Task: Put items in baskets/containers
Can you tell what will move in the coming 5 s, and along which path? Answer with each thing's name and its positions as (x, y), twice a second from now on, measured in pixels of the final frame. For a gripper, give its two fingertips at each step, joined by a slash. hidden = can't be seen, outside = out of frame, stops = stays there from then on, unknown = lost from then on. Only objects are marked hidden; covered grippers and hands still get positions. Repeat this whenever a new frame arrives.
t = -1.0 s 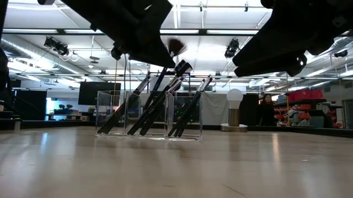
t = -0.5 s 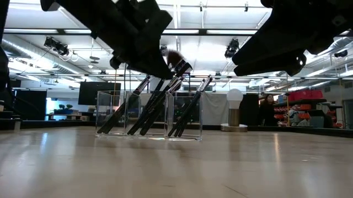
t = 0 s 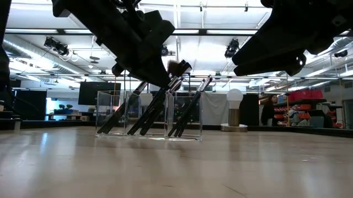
fluffy makeup brush: (156, 95) (156, 101) (156, 104) stops
robot's left gripper: (169, 86)/(171, 86) (166, 83)/(172, 82) (147, 23)/(149, 20) (107, 17)/(107, 17) (93, 21)/(93, 21) (93, 26)/(93, 26) (94, 30)/(93, 29) (94, 33)/(93, 32) (94, 33)/(93, 32) (89, 37)/(88, 37) (85, 41)/(84, 41)
robot's right gripper: (235, 62)/(236, 72) (235, 62)/(236, 72) (235, 63)/(236, 73) (236, 64)/(236, 73) (234, 57)/(233, 67) (254, 19)/(250, 29) (272, 4)/(271, 6) (288, 22)/(287, 23) (289, 39)/(289, 39) (285, 60)/(285, 61) (285, 60)/(285, 60)

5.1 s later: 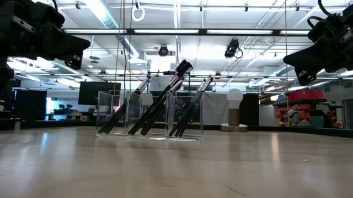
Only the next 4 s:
robot's right gripper: (285, 60)/(285, 60) (285, 60)/(285, 60) (287, 48)/(287, 48) stops

